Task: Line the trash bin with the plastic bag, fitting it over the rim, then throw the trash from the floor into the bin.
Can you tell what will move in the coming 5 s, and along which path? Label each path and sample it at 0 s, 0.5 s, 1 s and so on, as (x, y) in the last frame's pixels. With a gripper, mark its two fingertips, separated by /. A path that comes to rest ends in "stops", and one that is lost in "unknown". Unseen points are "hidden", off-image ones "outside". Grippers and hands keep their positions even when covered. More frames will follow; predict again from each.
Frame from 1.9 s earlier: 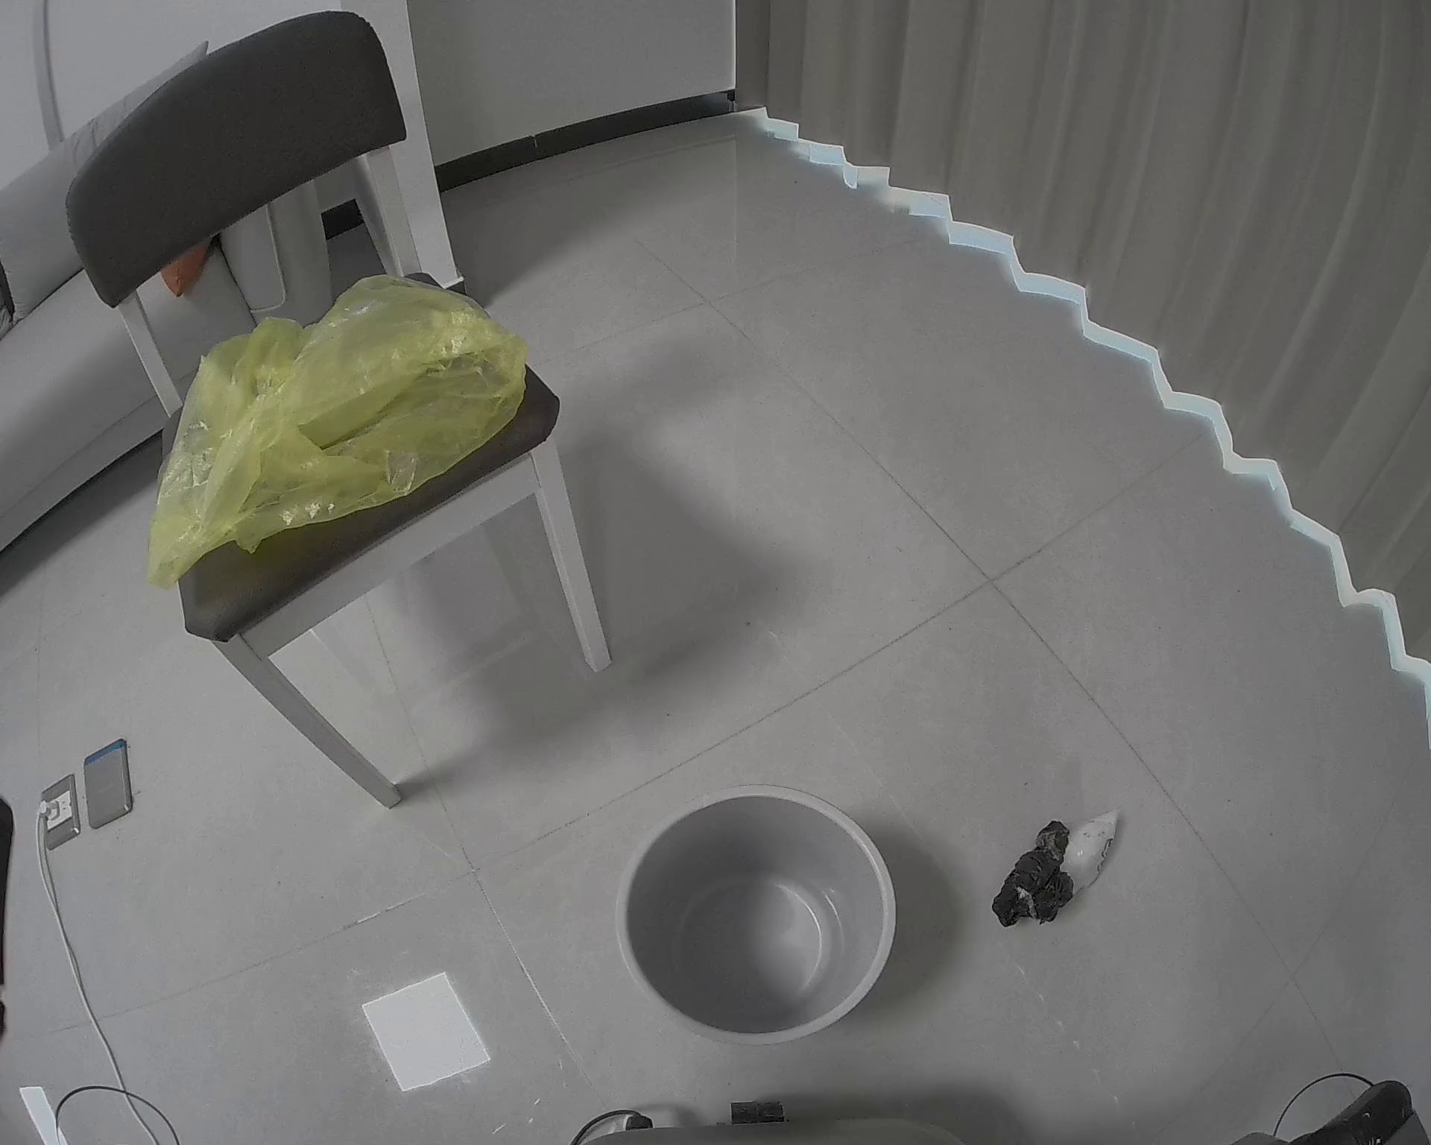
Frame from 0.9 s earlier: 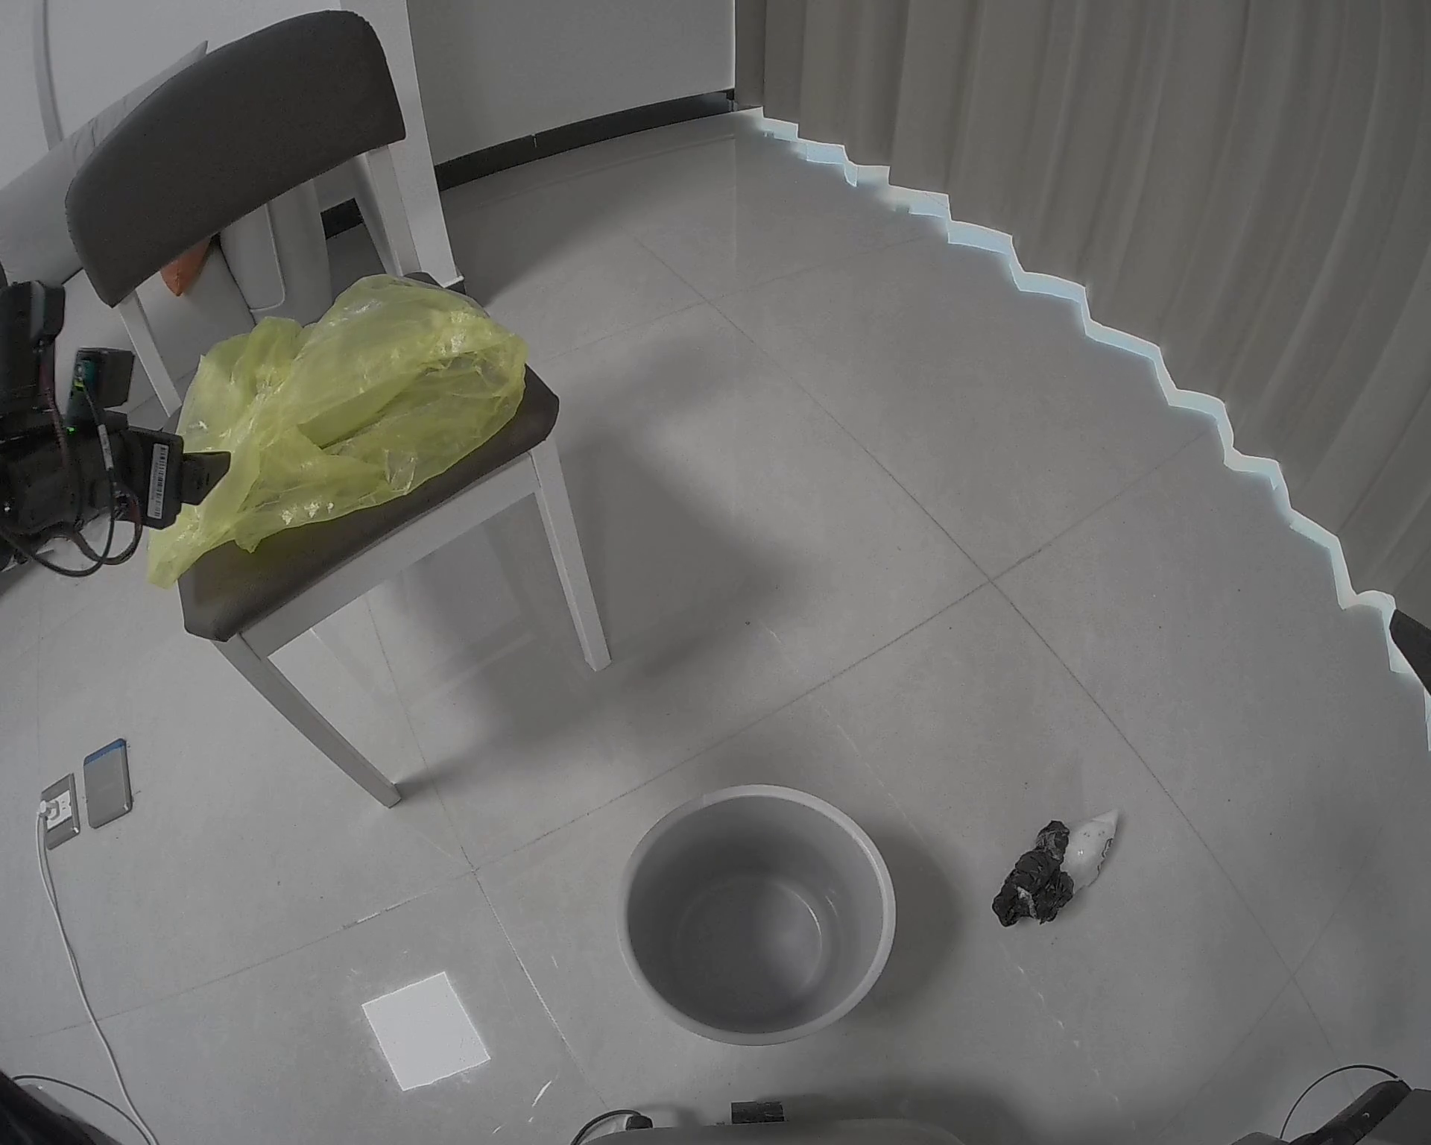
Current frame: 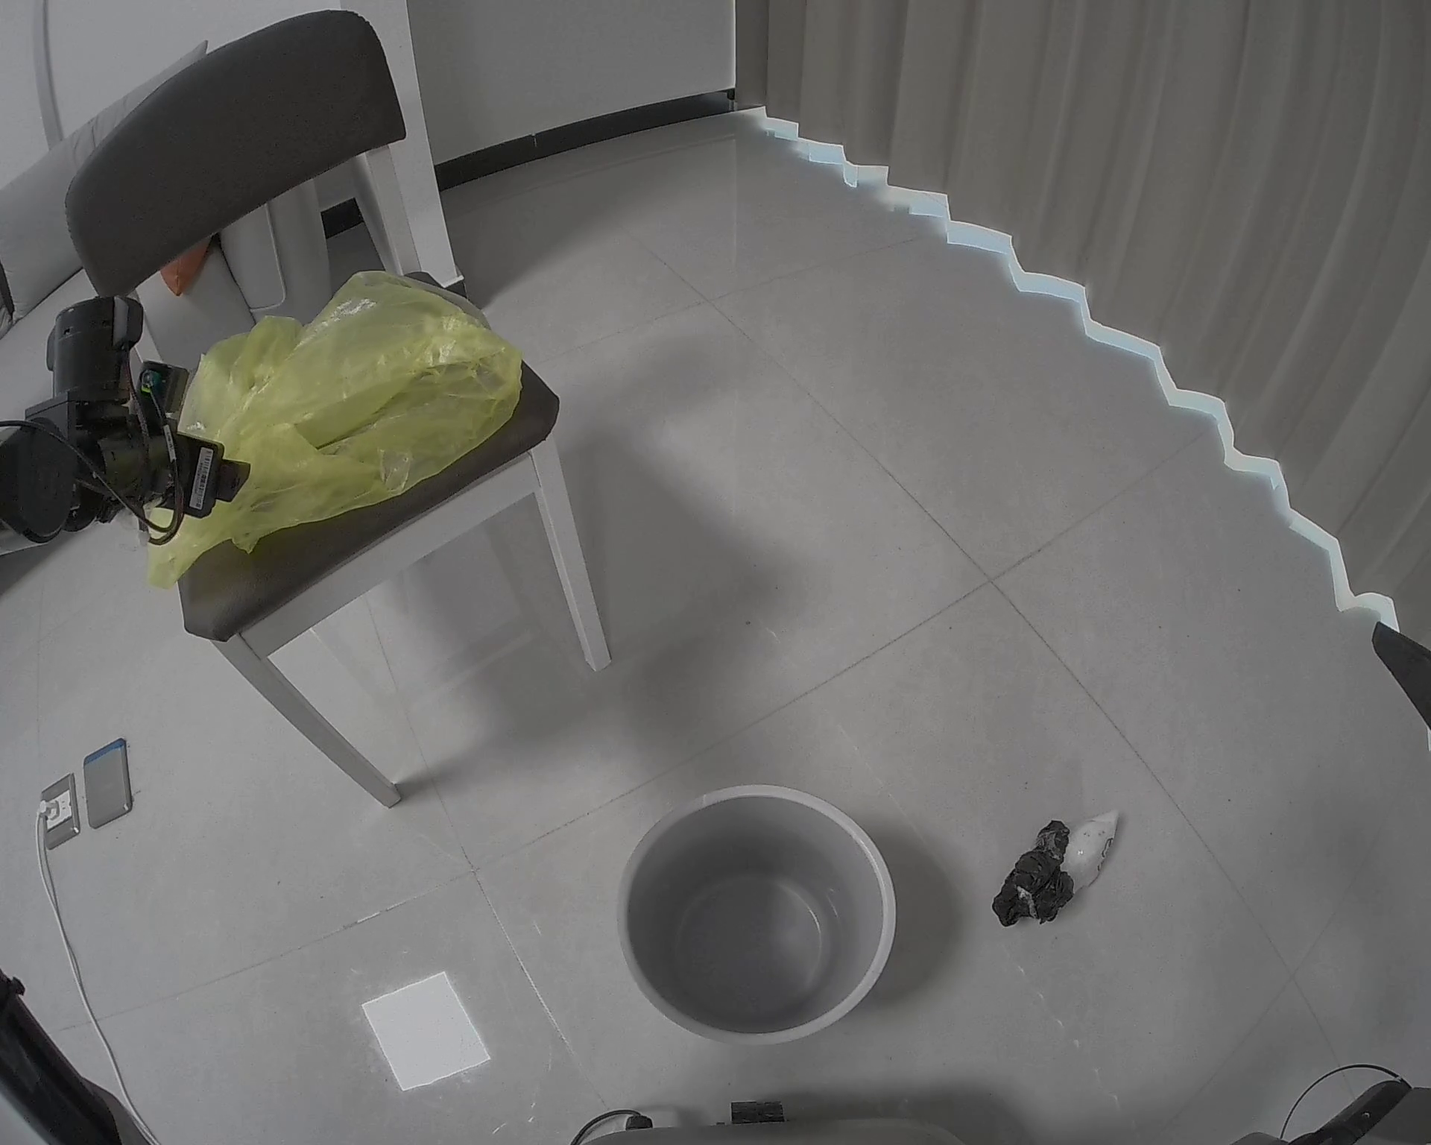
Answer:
yellow plastic bag: (335, 418) (329, 418) (313, 425) (352, 413) (400, 420) (491, 506) (560, 587) (539, 640) (505, 630) (456, 480) (451, 454)
robot's left gripper: (157, 451)/(246, 480) (123, 459)/(207, 490) (159, 469)/(163, 471) (220, 284)/(226, 285) (344, 129)/(351, 130) (424, 227)/(431, 229) (452, 338)/(459, 341) (433, 424)/(440, 428) (379, 310)/(387, 310) (381, 106)/(390, 103) (322, 114)/(331, 110)
robot's right gripper: (1382, 628)/outside (1383, 626)/outside (1382, 625)/outside (1331, 590)/(1382, 556) (1109, 570)/(1195, 525) (961, 656)/(1076, 587) (881, 771)/(1017, 665) (844, 868)/(977, 731) (870, 894)/(997, 754) (798, 798)/(954, 674) (706, 845)/(872, 708)

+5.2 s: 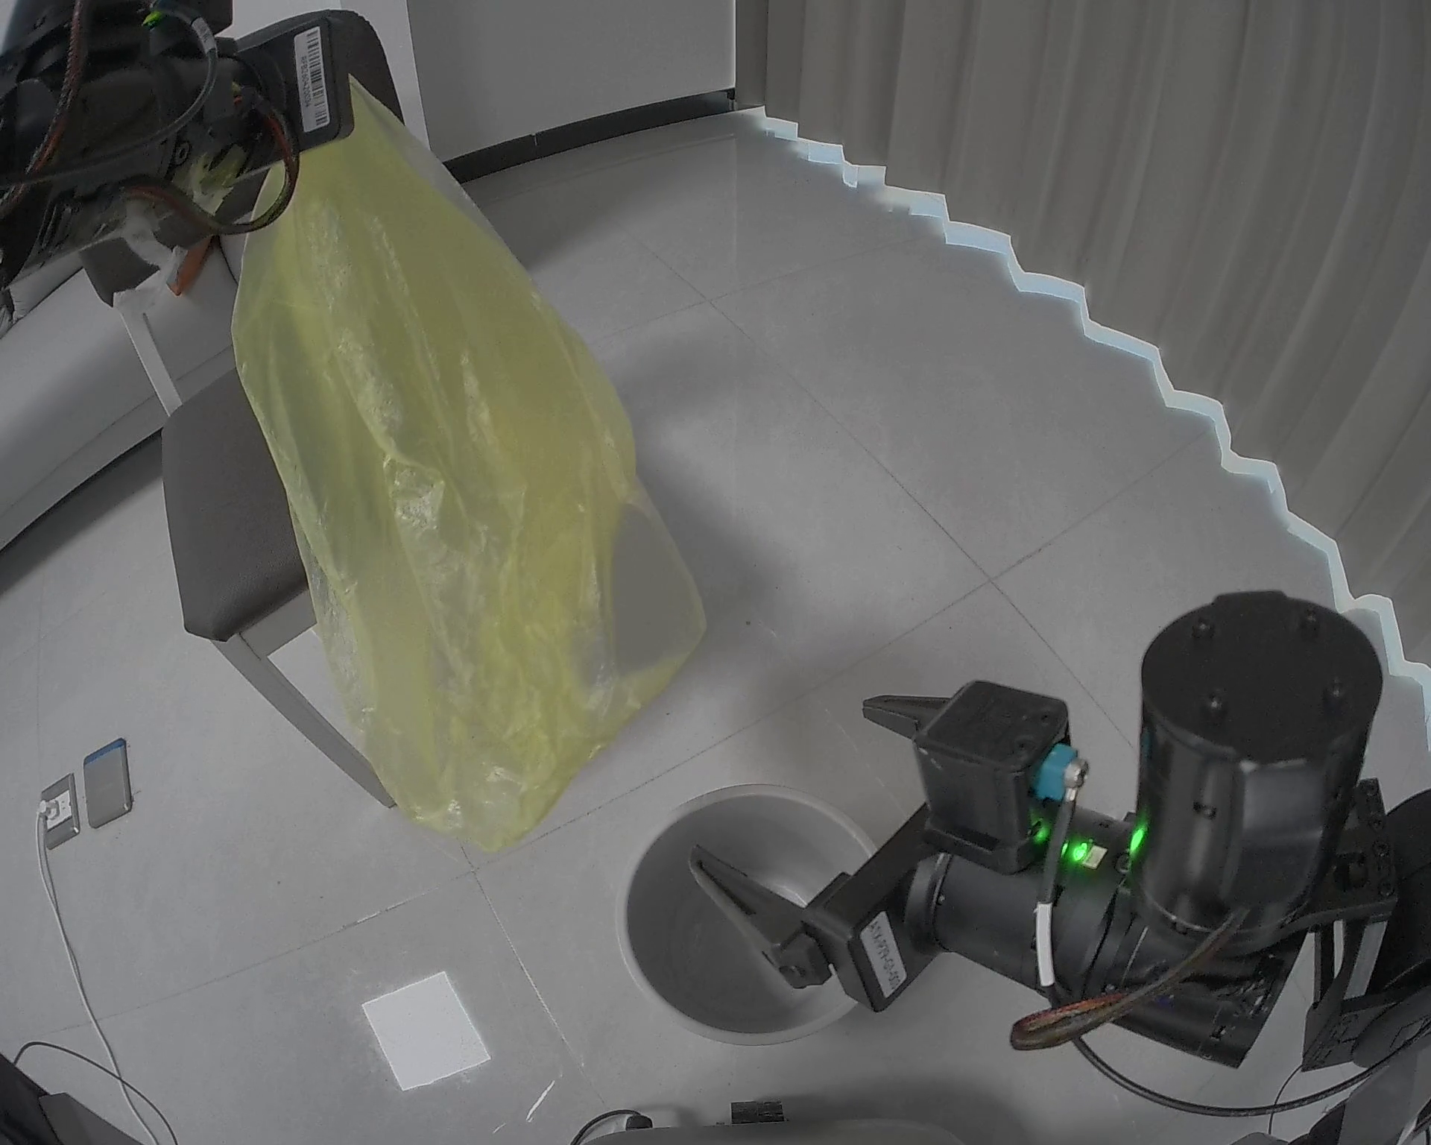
yellow plastic bag: (461, 476) (402, 447) (396, 441) (390, 434) (386, 430) (395, 434) (527, 497) (680, 643) (748, 783) (745, 842) (739, 861)
robot's left gripper: (310, 122)/(319, 119) (304, 104)/(313, 100) (274, 80)/(283, 75) (261, 91)/(269, 87) (251, 81)/(259, 76) (249, 81)/(258, 76) (322, 138)/(331, 135) (497, 506)/(507, 506) (540, 723)/(548, 722) (554, 804)/(561, 803) (577, 857)/(583, 856)
robot's right gripper: (701, 855)/(869, 716) (575, 814)/(766, 678) (420, 792)/(595, 680) (364, 845)/(545, 723) (411, 704)/(577, 617) (475, 685)/(537, 655) (677, 712)/(684, 708) (945, 747)/(951, 743) (973, 813)/(979, 809) (919, 844)/(924, 841) (896, 876)/(900, 873)

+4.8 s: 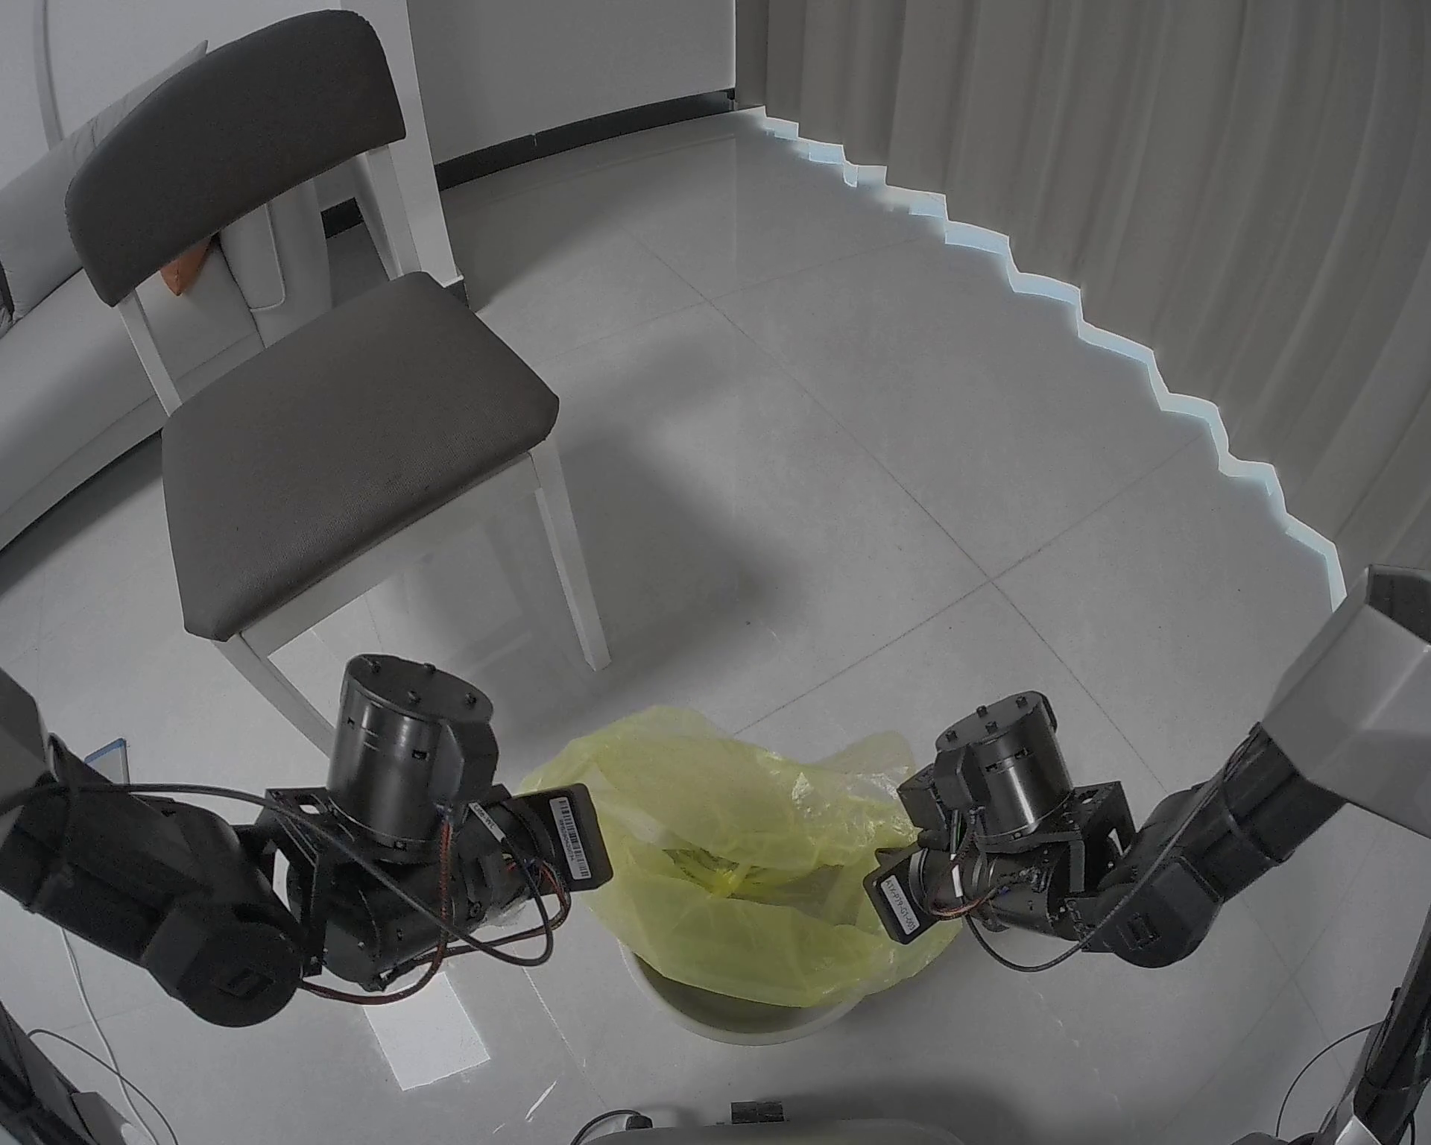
yellow plastic bag: (740, 854) (739, 870) (737, 886) (735, 898) (736, 899) (734, 917) (737, 919) (743, 912) (760, 936) (780, 968) (745, 950)
robot's left gripper: (585, 821)/(592, 821) (549, 926)/(555, 926) (563, 911)/(569, 911) (551, 877)/(556, 877) (520, 898)/(525, 897) (517, 949)/(522, 949) (550, 930)/(556, 930) (524, 916)/(529, 915) (522, 893)/(527, 893) (554, 968)/(560, 968) (531, 935)/(536, 935)
robot's right gripper: (884, 853)/(889, 850) (913, 912)/(918, 908) (906, 924)/(910, 921) (897, 856)/(901, 854) (943, 859)/(947, 856) (948, 941)/(952, 938) (916, 928)/(921, 925) (953, 860)/(957, 858) (1000, 865)/(1005, 862) (1004, 956)/(1008, 953) (941, 936)/(945, 934)

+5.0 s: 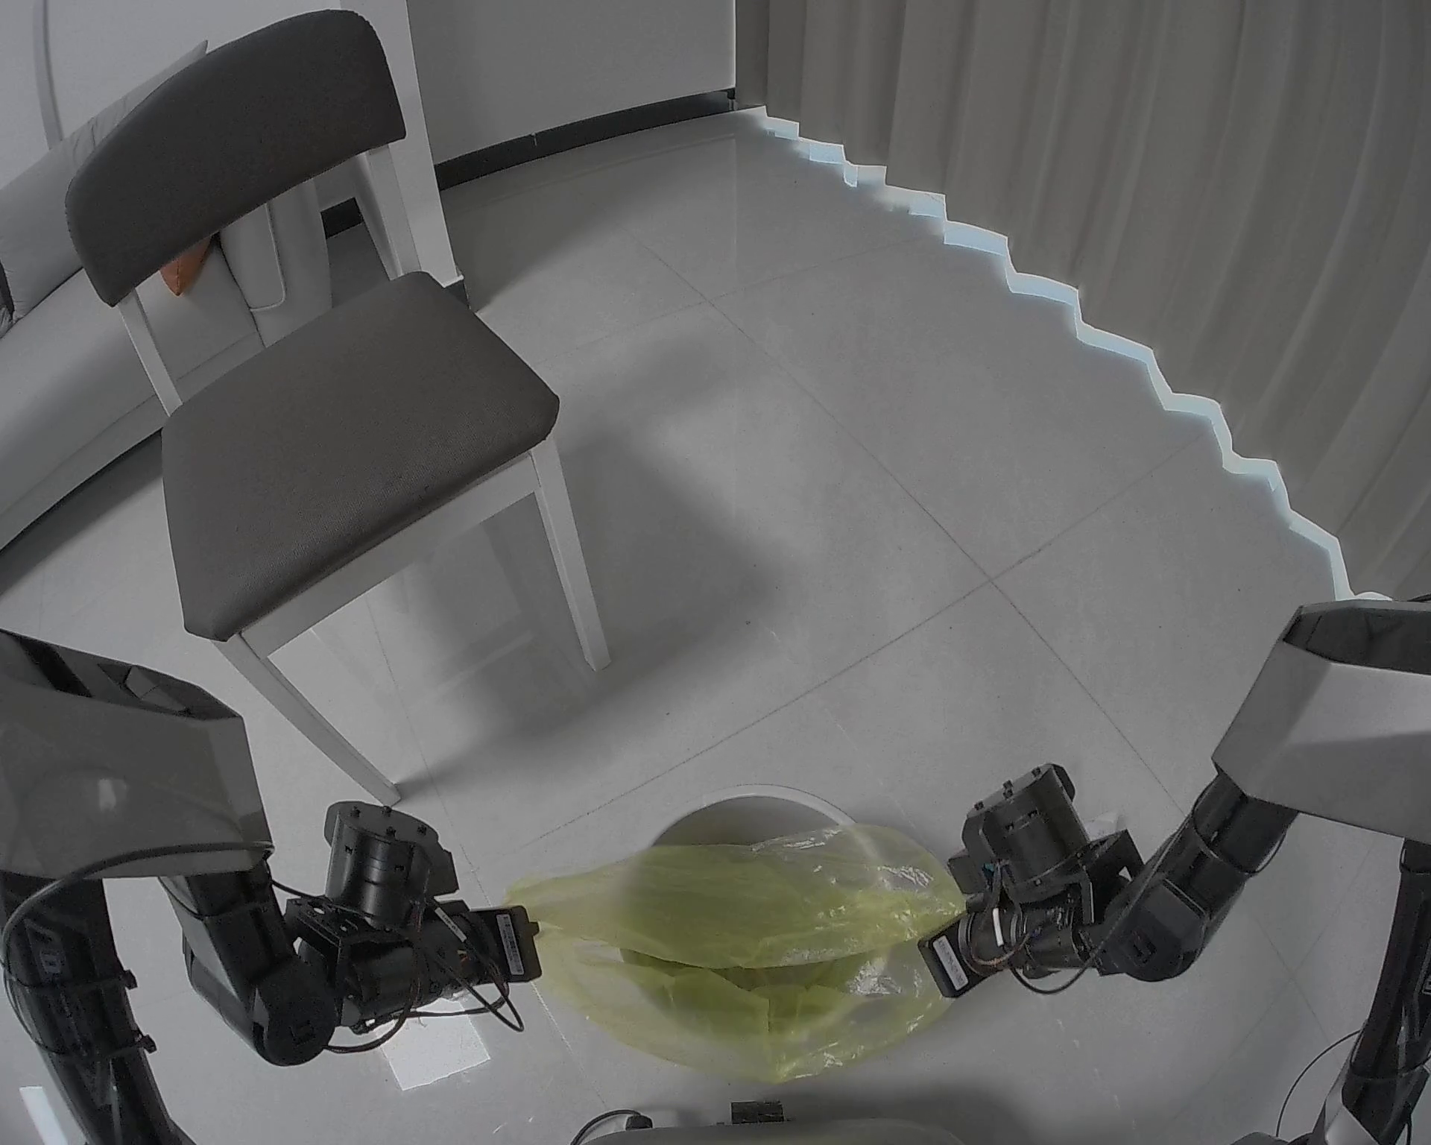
yellow plastic bag: (745, 950) (751, 897) (751, 888) (748, 894) (750, 907) (750, 914) stops
robot's left gripper: (531, 935)/(536, 935) (546, 914)/(551, 914) (555, 916)/(560, 915) (538, 909)/(543, 908) (549, 915)/(554, 914) (539, 916)/(544, 915) (550, 934)/(555, 933) (549, 935)/(554, 935) (504, 944)/(593, 931) (484, 962)/(579, 959) (490, 952)/(586, 957)
robot's right gripper: (941, 936)/(945, 934) (954, 869)/(958, 867) (930, 858)/(934, 856) (929, 874)/(933, 872) (911, 907)/(975, 875) (925, 919)/(1017, 870) (909, 909)/(995, 861) (916, 919)/(1001, 870) (940, 898)/(1031, 839) (908, 914)/(1002, 843) (906, 929)/(999, 856)

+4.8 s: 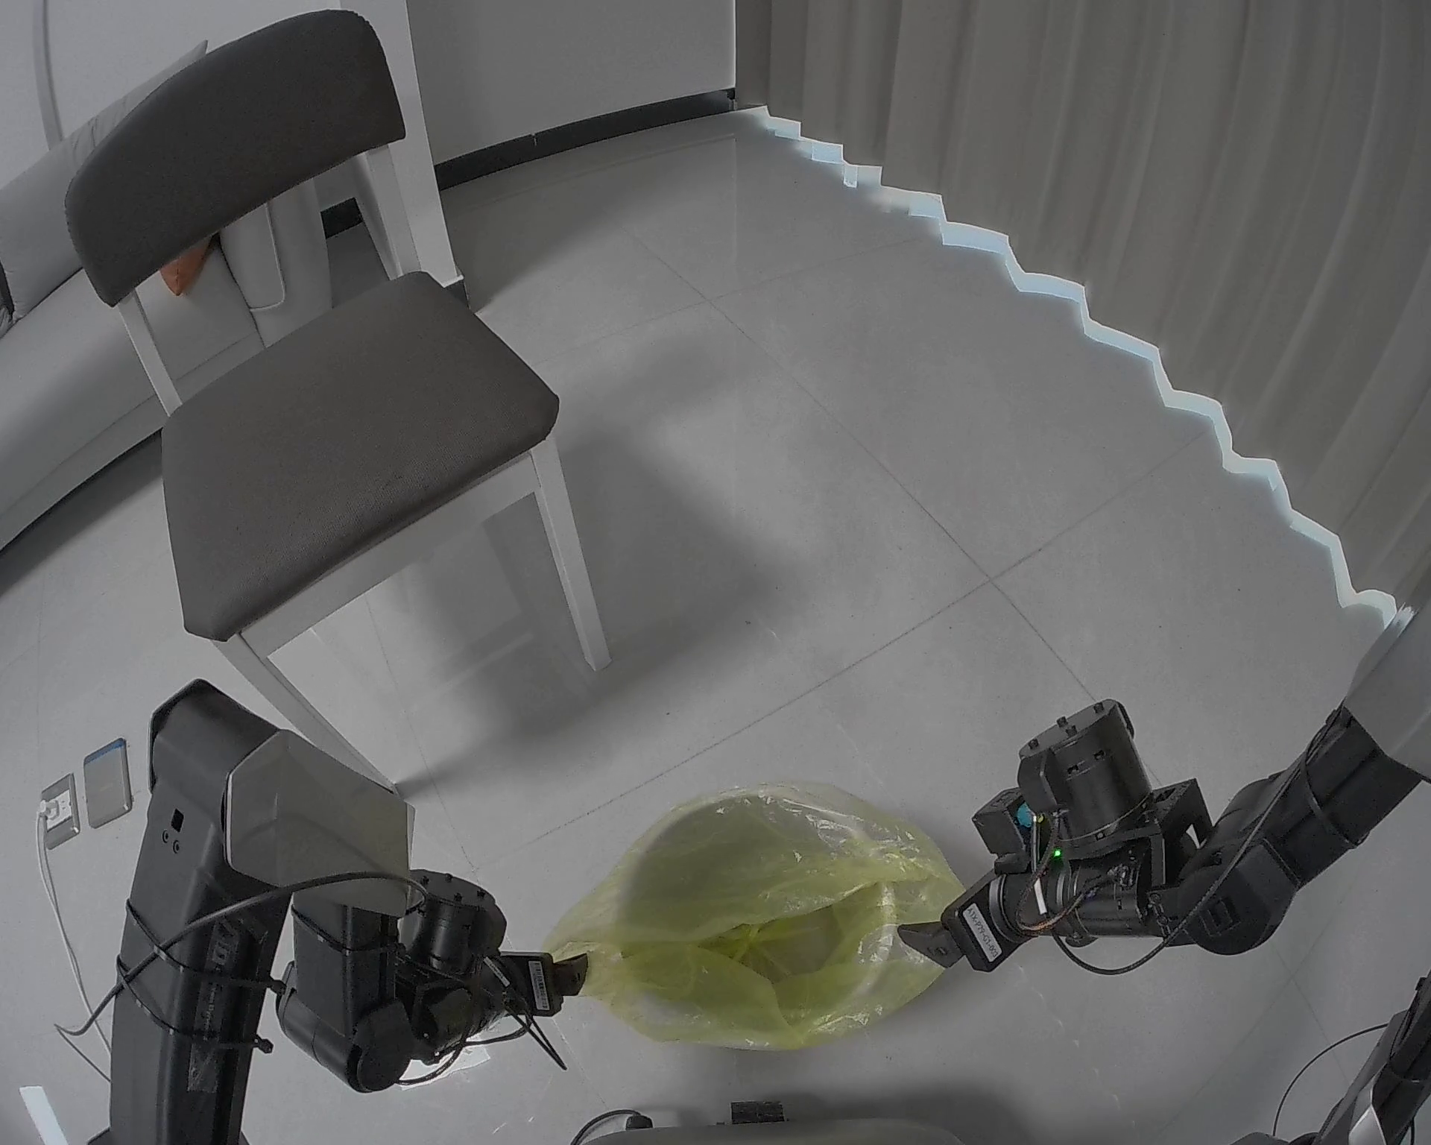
robot's left gripper: (492, 964)/(587, 969) (484, 945)/(580, 943) (469, 922)/(562, 917) (442, 854)/(547, 862) (421, 832)/(526, 839) (417, 828)/(523, 834) (419, 833)/(522, 834) (427, 847)/(531, 846) (433, 853)/(537, 852) (431, 856)/(533, 850) (439, 867)/(542, 862)
robot's right gripper: (907, 929)/(1001, 856) (903, 927)/(996, 852) (857, 935)/(941, 841) (791, 923)/(828, 801) (772, 937)/(801, 824) (769, 936)/(797, 831) (786, 862)/(788, 857) (782, 777)/(784, 773) (787, 785)/(798, 760) (797, 780)/(851, 682) (723, 969)/(790, 862)

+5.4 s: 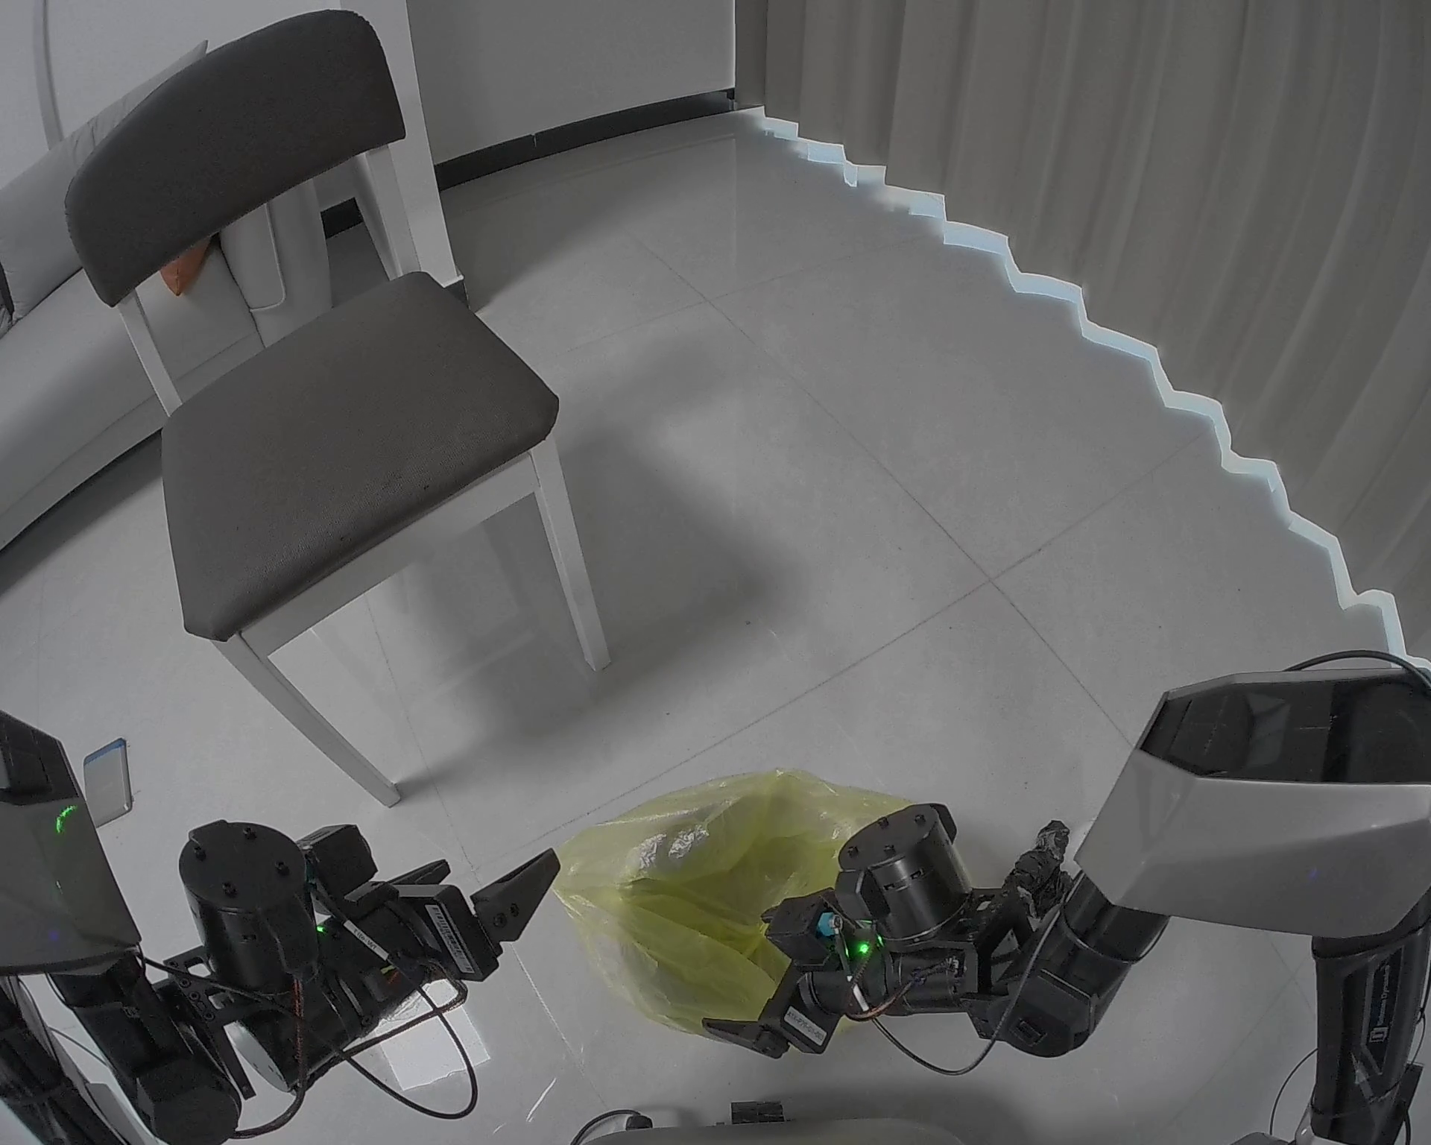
robot's left gripper: (449, 874)/(555, 870) (467, 873)/(574, 873) (475, 872)/(581, 872) (487, 888)/(594, 892) (495, 899)/(603, 904) (499, 907)/(607, 914) (499, 922)/(606, 930) (488, 908)/(585, 909) (499, 922)/(594, 925) (505, 934)/(601, 939) (505, 935)/(602, 944)
robot's right gripper: (708, 1023)/(766, 924) (694, 1025)/(747, 933) (718, 978)/(725, 966) (696, 1041)/(698, 1036) (677, 1071)/(679, 1066) (672, 1119)/(706, 1029) (727, 1086)/(779, 979) (869, 906)/(947, 838) (895, 906)/(974, 843) (903, 907)/(981, 847) (907, 903)/(969, 856)

